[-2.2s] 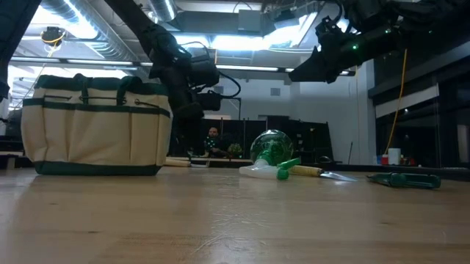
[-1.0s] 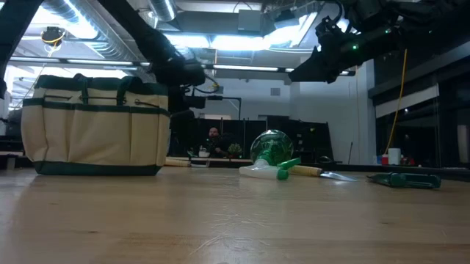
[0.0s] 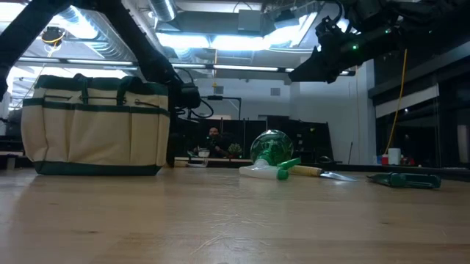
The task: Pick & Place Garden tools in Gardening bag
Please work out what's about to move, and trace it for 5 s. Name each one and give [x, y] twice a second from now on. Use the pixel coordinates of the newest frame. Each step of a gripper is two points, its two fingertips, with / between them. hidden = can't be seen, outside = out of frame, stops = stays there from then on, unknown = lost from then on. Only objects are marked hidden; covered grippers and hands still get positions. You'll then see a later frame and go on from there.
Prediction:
wooden-handled hand rake: [180, 163] [184, 163] [187, 163] [193, 143] [200, 108] [206, 74] [190, 40] [173, 14] [159, 16] [147, 17] [136, 23]
robot's left gripper: [172, 163]/[172, 166] [173, 168]/[172, 169] [178, 169]/[178, 170] [190, 158]/[190, 159] [199, 123]/[200, 123] [209, 74]/[210, 73] [197, 23]/[197, 21] [171, 22]/[172, 20] [156, 13]/[157, 10] [148, 17]/[148, 14] [135, 31]/[135, 29]

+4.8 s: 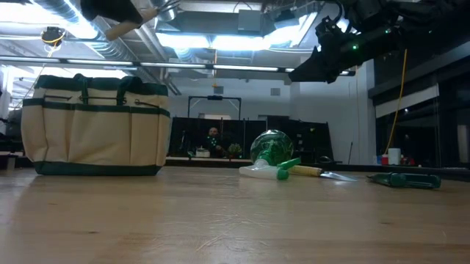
wooden-handled hand rake: [140, 18] [128, 29] [107, 46] [101, 65] [100, 83] [99, 94] hidden hidden hidden hidden hidden
robot's left gripper: [140, 27]/[140, 24] [127, 38]/[127, 36] [103, 55]/[102, 53] [101, 60]/[100, 59] [92, 87]/[90, 87] [97, 84]/[95, 84] [132, 40]/[132, 35] outside outside [251, 66]/[250, 63] [249, 138]/[247, 140]

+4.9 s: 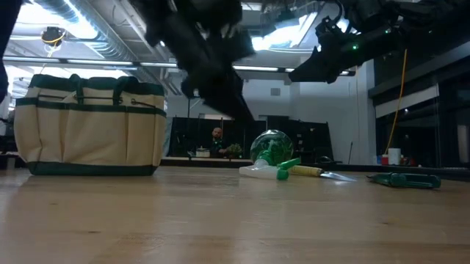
green spray bottle: [270, 155] [270, 155] [271, 155] [269, 156] [262, 151] [258, 139] [229, 98] [200, 58] [160, 32] [111, 28] [88, 28]
robot's left gripper: [251, 124]/[249, 126] [245, 155]/[243, 160] [249, 167]/[247, 172] [251, 175]/[250, 178] [252, 176]/[253, 176] [246, 147]/[246, 147] [222, 100]/[222, 100] [188, 52]/[188, 52] outside outside outside

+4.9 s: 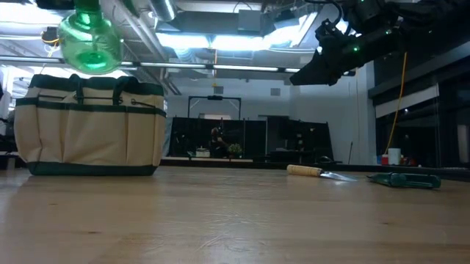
beige and green gardening bag: [90, 125] [90, 125] [86, 125] [79, 123] [73, 122] [67, 120] stops
green spray bottle: [90, 28] [79, 31] [83, 45] [74, 60] [62, 65] [41, 41] [38, 59] [42, 69] [45, 75] stops
robot's left gripper: outside outside outside [29, 20]/[29, 20] [38, 25]/[35, 16] outside [63, 27]/[57, 7] [37, 79]/[38, 70] [44, 67]/[43, 58] [107, 9]/[105, 0] outside

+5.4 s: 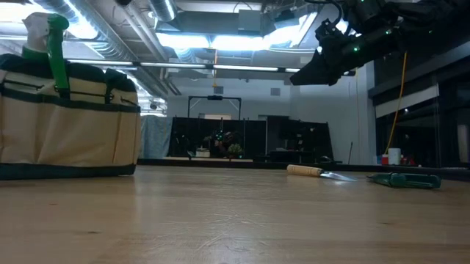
beige and green gardening bag: [64, 120] [64, 120] [64, 120] [64, 120] [53, 120] [43, 119] stops
green spray bottle: [46, 76] [46, 76] [46, 76] [46, 76] [34, 74] [22, 72] [20, 72] stops
robot's left gripper: outside outside [83, 4]/outside [61, 21]/[29, 2] [47, 41]/[26, 34] [27, 36]/[14, 30] [25, 38]/[1, 24] outside outside [234, 9]/outside [263, 72]/[265, 67]

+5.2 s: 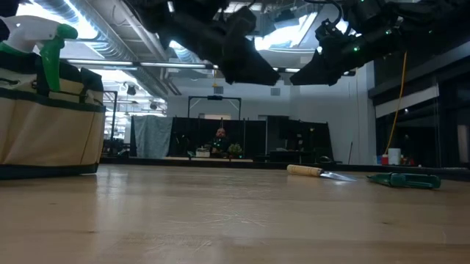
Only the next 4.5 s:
wooden-handled trowel: [320, 173] [320, 173] [320, 173] [320, 173] [320, 173] [320, 173] [319, 173] [317, 173] [308, 172] [297, 172]
robot's left gripper: [275, 82]/[277, 78] [281, 79]/[286, 74] [293, 58]/[299, 52] [309, 101]/[315, 98] [291, 119]/[296, 120] [297, 120]/[297, 120] [306, 156]/[305, 157] [298, 175]/[297, 175] [295, 179]/[295, 179] [263, 177]/[263, 177]

